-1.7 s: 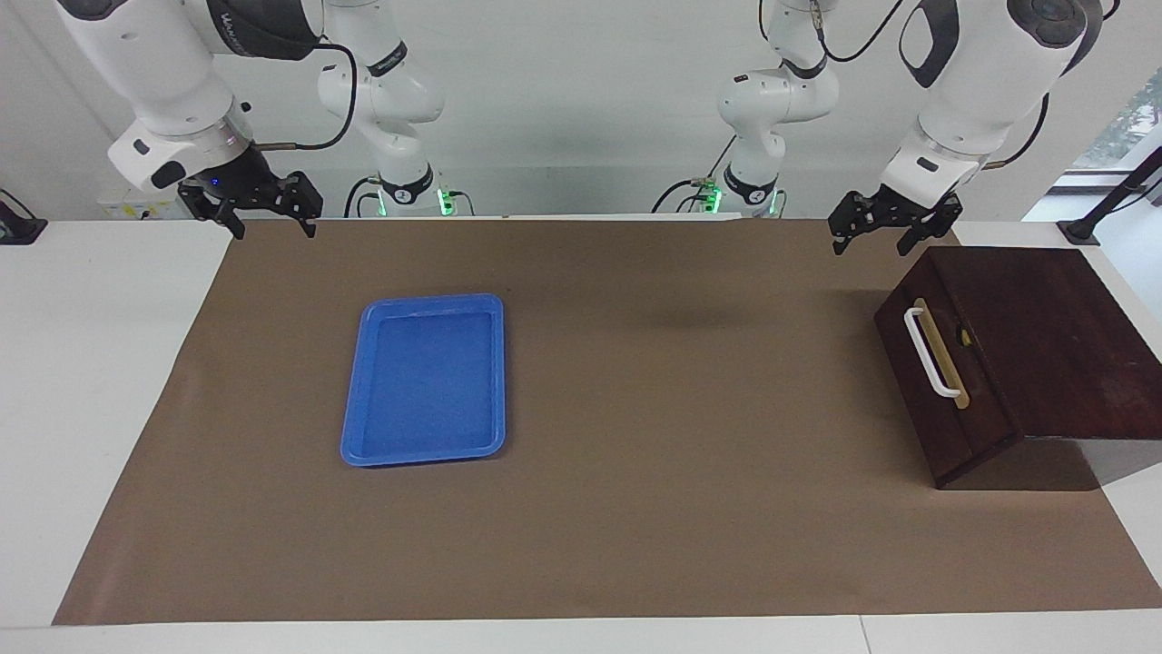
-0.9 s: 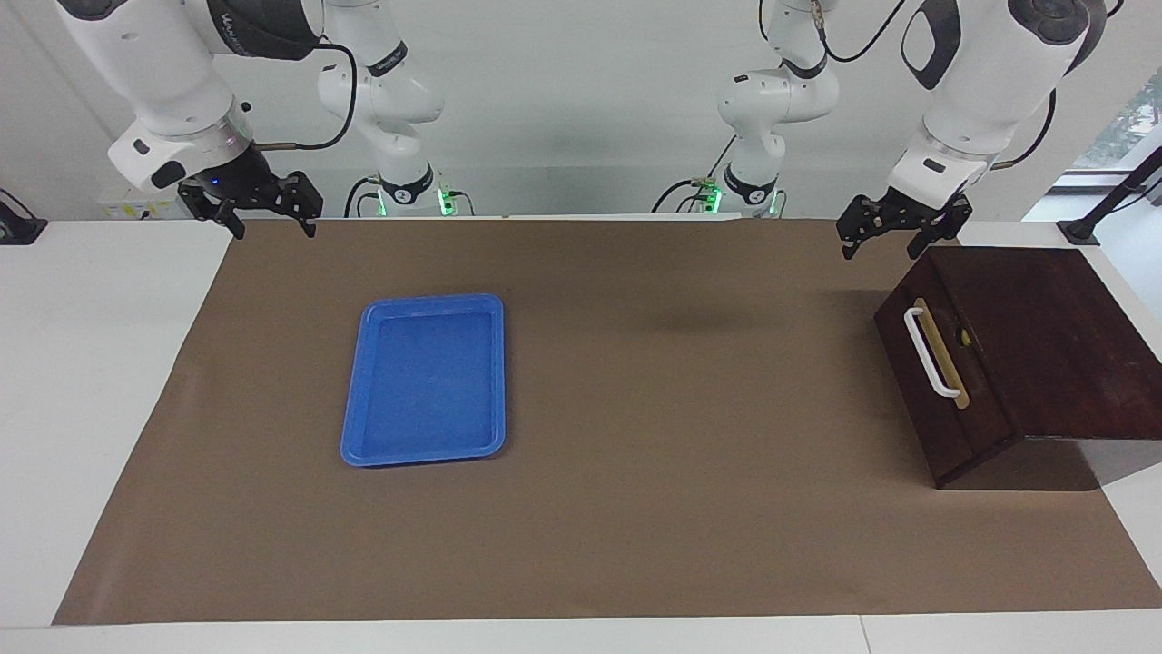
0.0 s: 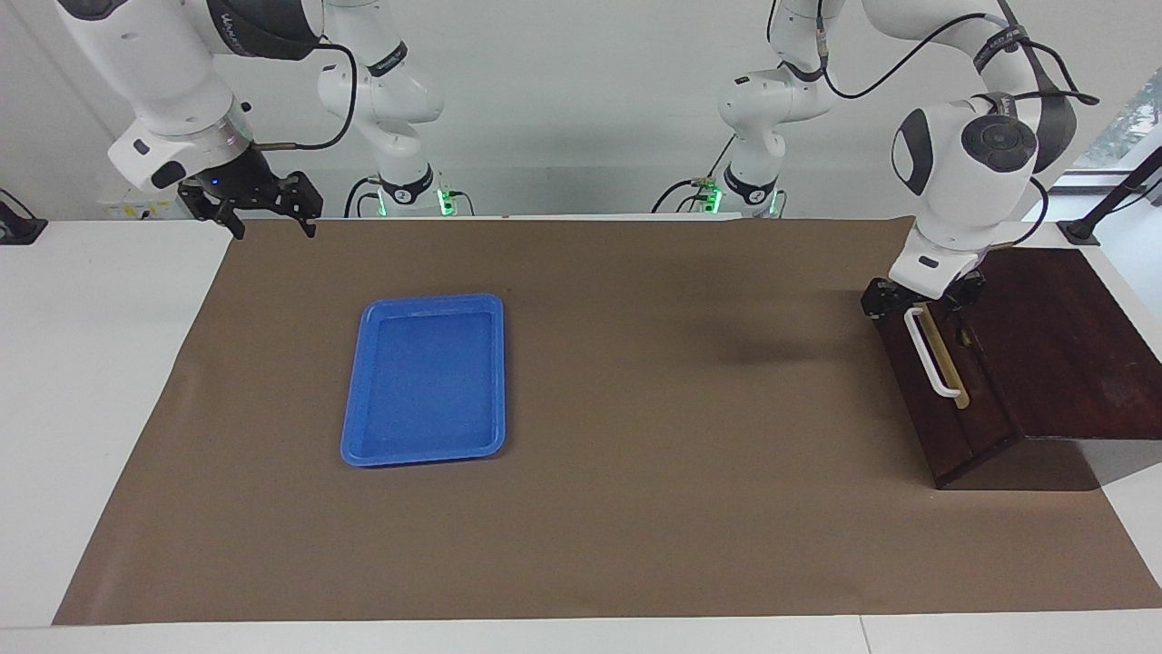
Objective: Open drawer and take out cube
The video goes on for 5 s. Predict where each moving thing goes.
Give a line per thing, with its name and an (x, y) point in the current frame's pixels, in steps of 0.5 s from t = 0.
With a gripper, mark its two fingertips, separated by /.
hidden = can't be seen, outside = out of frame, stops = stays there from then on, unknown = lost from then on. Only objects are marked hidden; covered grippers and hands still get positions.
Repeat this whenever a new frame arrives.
wooden drawer with white handle: (1000, 360) (1000, 360) (996, 360) (964, 360) (924, 360) stops
yellow cube: hidden hidden hidden (935, 338) (893, 338) stops
robot's left gripper: (881, 330)/(940, 322) (877, 354)/(934, 348) (867, 356)/(922, 350) (824, 355)/(880, 355) (786, 349)/(841, 352) (783, 341)/(838, 344) (800, 312)/(861, 313) (879, 303)/(931, 286) (914, 319)/(928, 279) (929, 336)/(919, 294) (912, 355)/(896, 312)

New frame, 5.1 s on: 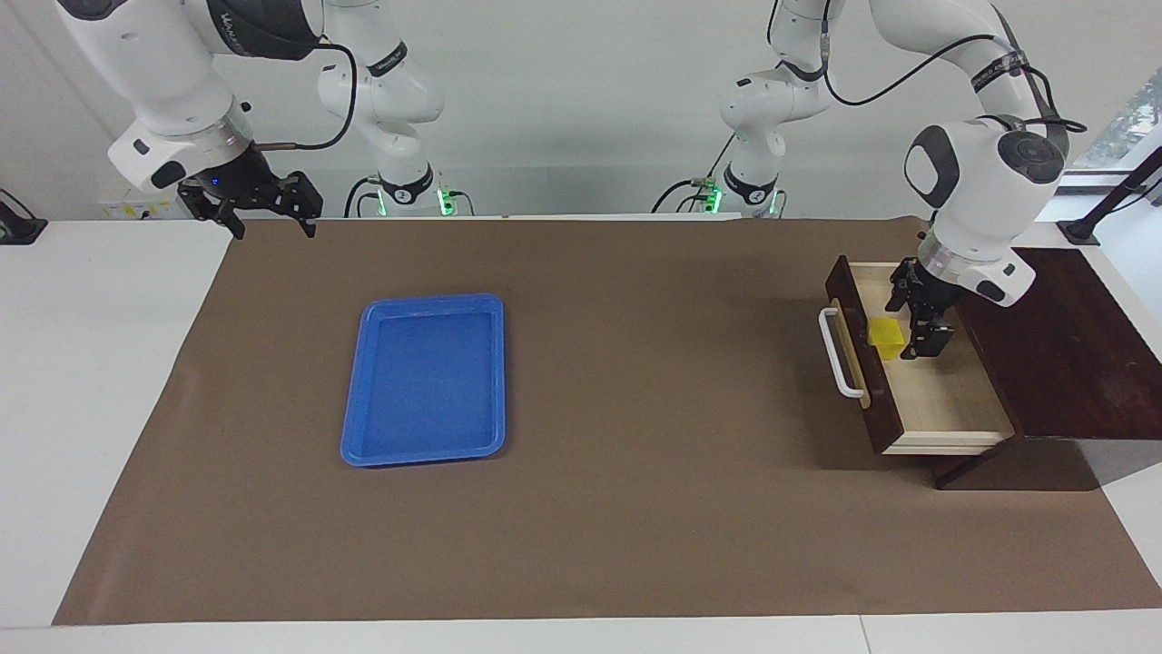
yellow cube: (884, 338) (885, 338) (895, 329) (873, 308) (709, 294) (643, 307) (634, 314) (632, 314) (628, 312) stops
robot's left gripper: (908, 357)/(892, 313) (900, 355)/(887, 319) (909, 349)/(899, 323) (902, 321)/(891, 292) (724, 308)/(717, 280) (651, 320)/(645, 294) (649, 327)/(643, 301) (648, 327)/(642, 300) (642, 324)/(636, 298) stops
robot's right gripper: (243, 233)/(309, 232) (244, 233)/(310, 232) (244, 233)/(310, 232) (247, 233)/(313, 232) (325, 232)/(377, 244) (449, 262)/(476, 295) (528, 283)/(543, 325) (571, 296)/(583, 340) (592, 298)/(604, 342) (607, 290)/(620, 334) (608, 286)/(621, 330)

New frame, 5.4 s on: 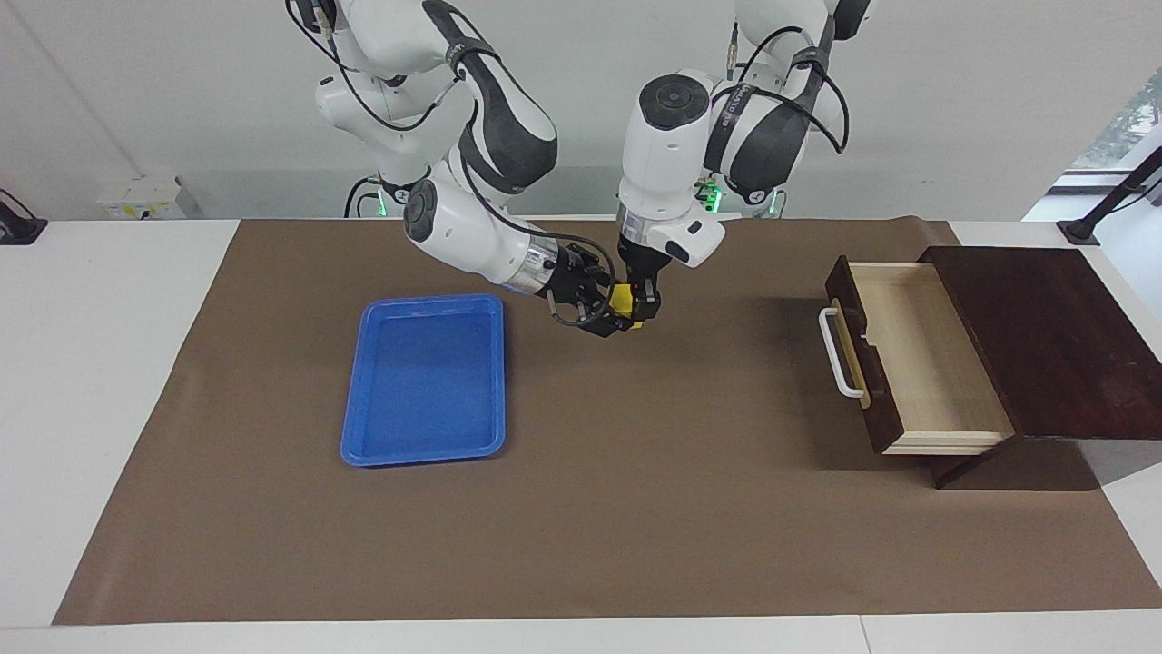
wooden drawer with white handle: (915, 360) (915, 360) (915, 360) (915, 360) (915, 360) (915, 360) (915, 360) (922, 360) (966, 360) (1000, 360) (1000, 360)
yellow cube: (625, 305) (625, 305) (625, 307) (624, 307) (612, 315) (551, 338) (479, 350) (464, 342) (458, 331) (460, 322) (460, 322)
robot's left gripper: (639, 320)/(634, 294) (640, 320)/(634, 294) (641, 320)/(635, 294) (641, 320)/(634, 294) (654, 331)/(642, 285) (737, 360)/(723, 313) (807, 373)/(797, 325) (860, 379)/(853, 331) (911, 378)/(906, 331) (949, 376)/(944, 329) (911, 383)/(914, 337)
robot's right gripper: (616, 287)/(628, 325) (620, 294)/(627, 323) (621, 295)/(627, 322) (620, 295)/(627, 322) (617, 298)/(623, 325) (549, 328)/(549, 358) (469, 339)/(467, 368) (460, 332)/(461, 358) (458, 320)/(461, 345) stops

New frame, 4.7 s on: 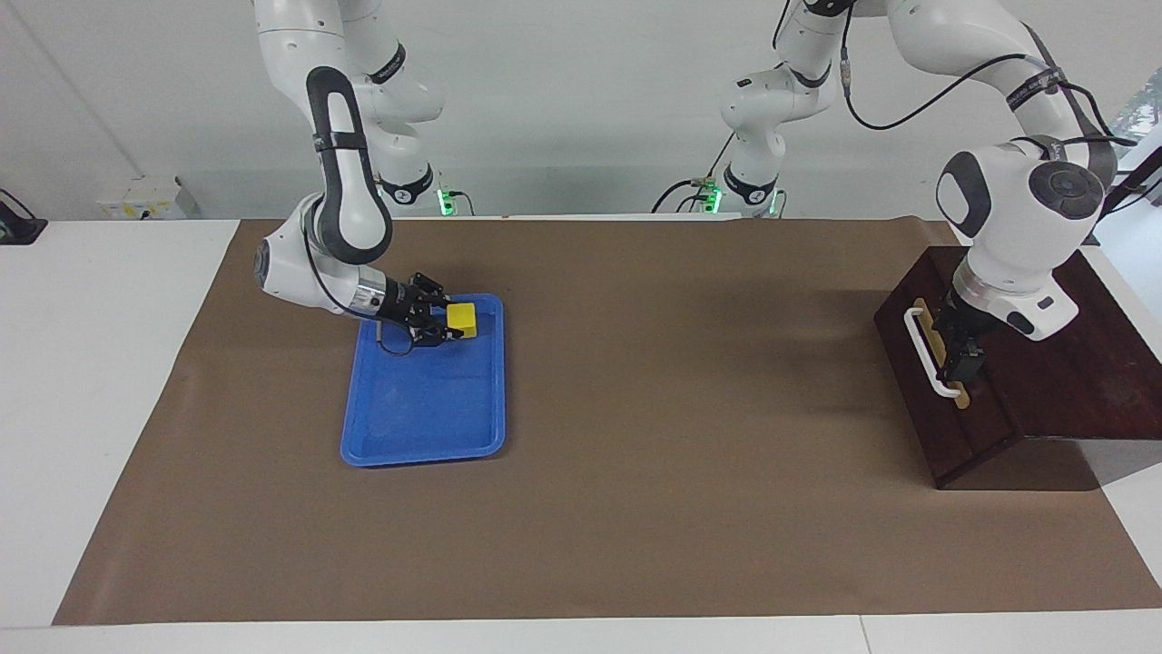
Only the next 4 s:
robot's left gripper: (947, 377)/(942, 330) (885, 372)/(896, 327) (822, 311)/(867, 285) (850, 264)/(910, 256) (869, 265)/(927, 256) (890, 258)/(948, 249) (879, 260)/(938, 252) (868, 258)/(926, 252) (865, 258)/(923, 252)
robot's right gripper: (459, 311)/(462, 334) (457, 311)/(459, 339) (447, 310)/(450, 350) (399, 303)/(421, 335) (332, 302)/(376, 318) (267, 251)/(330, 254) (239, 211)/(309, 206) (255, 263)/(320, 259) (252, 263)/(318, 259)

